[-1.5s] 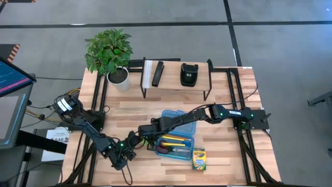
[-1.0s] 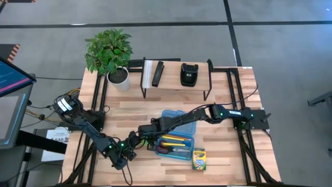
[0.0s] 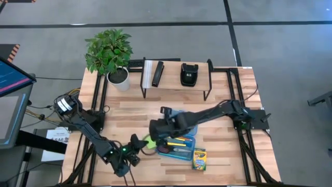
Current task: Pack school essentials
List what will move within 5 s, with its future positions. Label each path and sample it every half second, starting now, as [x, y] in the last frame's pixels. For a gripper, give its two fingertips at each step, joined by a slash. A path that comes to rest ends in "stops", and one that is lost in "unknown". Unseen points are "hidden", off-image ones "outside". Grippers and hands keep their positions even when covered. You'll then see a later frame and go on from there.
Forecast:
green sticky note pad: [151, 142] [158, 144] [165, 146] [170, 148] [169, 147] [168, 147] stops
robot's left gripper: [148, 142]/[148, 142] [164, 148]/[164, 148] [170, 148]/[169, 148] [168, 146]/[166, 150] [157, 137]/[155, 142] [147, 137]/[147, 138] [141, 135]/[141, 135] [140, 135]/[140, 135] [145, 140]/[145, 140] [172, 165]/[172, 165] [184, 166]/[184, 166]
robot's right gripper: [156, 126]/[156, 125] [169, 132]/[169, 132] [175, 131]/[175, 130] [174, 131]/[174, 131] [175, 132]/[175, 132] [198, 134]/[198, 134] [199, 134]/[199, 134] [193, 126]/[193, 126] [206, 140]/[206, 140] [217, 153]/[217, 153] [214, 152]/[214, 152]

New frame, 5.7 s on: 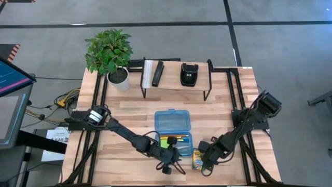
yellow crayon box: [199, 159] [190, 162] [187, 163] [187, 163] [186, 164] [184, 165] [183, 166] [183, 167] [182, 170] [181, 172] [179, 163]
robot's left gripper: [181, 157]/[181, 160] [178, 156]/[178, 159] [174, 164]/[173, 167] [174, 164]/[173, 170] [173, 163]/[172, 170] [172, 161]/[172, 168] [170, 160]/[171, 167] [172, 160]/[173, 167] [173, 159]/[174, 166] [174, 160]/[174, 167] [172, 158]/[172, 164]
robot's right gripper: [207, 158]/[208, 157] [198, 164]/[198, 164] [204, 161]/[204, 161] [197, 155]/[198, 155] [196, 161]/[196, 161] [193, 168]/[193, 168] [193, 164]/[193, 163] [191, 165]/[191, 165] [191, 168]/[191, 167] [189, 172]/[189, 172] [184, 159]/[184, 159]

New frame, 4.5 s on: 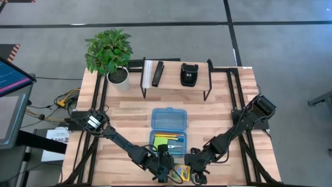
yellow crayon box: [181, 172] [179, 163] [175, 152] [171, 143] [171, 140] stops
robot's left gripper: [174, 160]/[174, 167] [172, 158]/[172, 164] [167, 146]/[168, 153] [160, 132]/[162, 138] [158, 131]/[160, 137] [148, 127]/[150, 133] [142, 127]/[143, 134] [145, 123]/[146, 129] stops
robot's right gripper: [189, 172]/[189, 172] [184, 159]/[184, 159] [181, 149]/[181, 149] [178, 144]/[178, 143] [178, 140]/[178, 140] [179, 138]/[179, 138] [175, 130]/[175, 129] [184, 120]/[184, 120] stops

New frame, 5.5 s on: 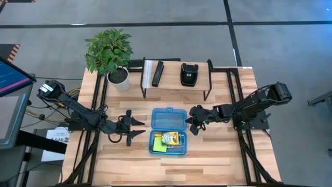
robot's left gripper: [145, 124]/[145, 130] [145, 124]/[145, 130] [145, 119]/[146, 124] [146, 118]/[147, 123] [146, 118]/[147, 123] [146, 118]/[147, 123] [146, 118]/[147, 123] [147, 116]/[149, 121] stops
robot's right gripper: [186, 121]/[186, 121] [187, 122]/[187, 121] [189, 120]/[190, 119] [192, 119]/[192, 118] [192, 117]/[192, 117] [190, 116]/[191, 116] [192, 116]/[192, 116] [194, 116]/[194, 116] [194, 116]/[195, 116] stops

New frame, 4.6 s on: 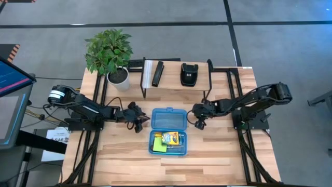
green sticky note pad: [160, 144] [160, 144] [160, 144] [160, 144] [160, 144] [160, 144] [160, 144] [160, 144] [162, 144] [163, 145] [165, 149]
robot's left gripper: [146, 115]/[148, 119] [146, 115]/[147, 120] [148, 114]/[150, 119] [151, 115]/[152, 119] [151, 114]/[153, 119] [151, 114]/[153, 119] [151, 114]/[153, 119] [151, 115]/[153, 119] [152, 115]/[153, 120] stops
robot's right gripper: [195, 116]/[195, 115] [197, 114]/[197, 114] [196, 113]/[196, 113] [193, 113]/[193, 112] [187, 111]/[187, 111] [184, 110]/[184, 109] [191, 113]/[191, 113] [189, 115]/[190, 115] [187, 115]/[187, 114] [185, 112]/[185, 112] [185, 112]/[185, 112]

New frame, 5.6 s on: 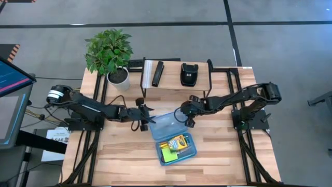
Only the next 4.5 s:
blue plastic pencil case: [172, 138] [173, 139] [173, 140] [173, 143] [163, 146] [159, 144] [159, 144] [159, 144] [161, 143] [162, 141]
green sticky note pad: [169, 154] [172, 157] [173, 158] [172, 161] [168, 163] [167, 161] stops
yellow crayon box: [177, 143] [179, 145] [179, 146] [179, 149] [173, 150] [170, 147] stops
yellow pencils: [171, 142] [172, 144] [173, 145] [173, 149] [164, 150] [161, 148] [160, 148] [160, 148] [161, 146] [161, 145]
robot's left gripper: [154, 110]/[155, 116] [155, 113]/[156, 118] [157, 114]/[157, 120] [157, 114]/[158, 120] [157, 114]/[158, 120] [150, 108]/[151, 114] [144, 131]/[144, 138] [140, 156]/[139, 163] [141, 153]/[141, 159] [138, 136]/[140, 141]
robot's right gripper: [184, 113]/[184, 113] [183, 111]/[183, 111] [184, 128]/[184, 128] [183, 167]/[183, 167] [179, 160]/[179, 160] [176, 155]/[176, 154] [184, 160]/[184, 160] [183, 143]/[183, 143] [181, 123]/[181, 122] [184, 118]/[184, 118]

